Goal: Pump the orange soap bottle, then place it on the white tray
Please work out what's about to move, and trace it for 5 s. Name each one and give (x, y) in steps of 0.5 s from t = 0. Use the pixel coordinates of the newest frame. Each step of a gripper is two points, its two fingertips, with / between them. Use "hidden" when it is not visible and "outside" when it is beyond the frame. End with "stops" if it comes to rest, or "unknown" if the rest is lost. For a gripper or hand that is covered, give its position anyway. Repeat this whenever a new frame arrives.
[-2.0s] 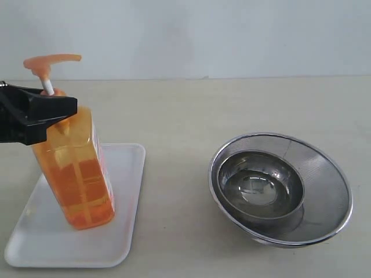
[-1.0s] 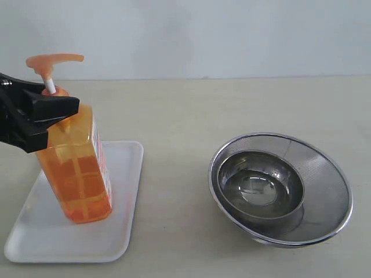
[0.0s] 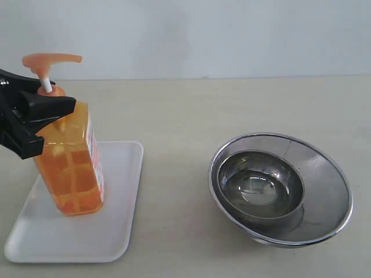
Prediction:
robot's left gripper: (53, 87)/(71, 102) (61, 91)/(78, 108) (55, 91)/(70, 108) (59, 95)/(73, 112) (55, 93)/(70, 110) (54, 92)/(70, 109) (45, 85)/(73, 112) (43, 83)/(77, 111) (10, 71)/(59, 94) (36, 100)/(63, 108) (63, 147)/(64, 148)

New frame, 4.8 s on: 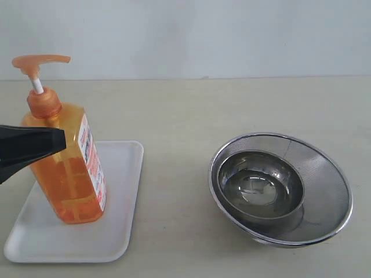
robot's left gripper: (59, 135)/(63, 136) (64, 151)/(65, 152) (54, 142)/(56, 143) outside outside outside outside outside stops

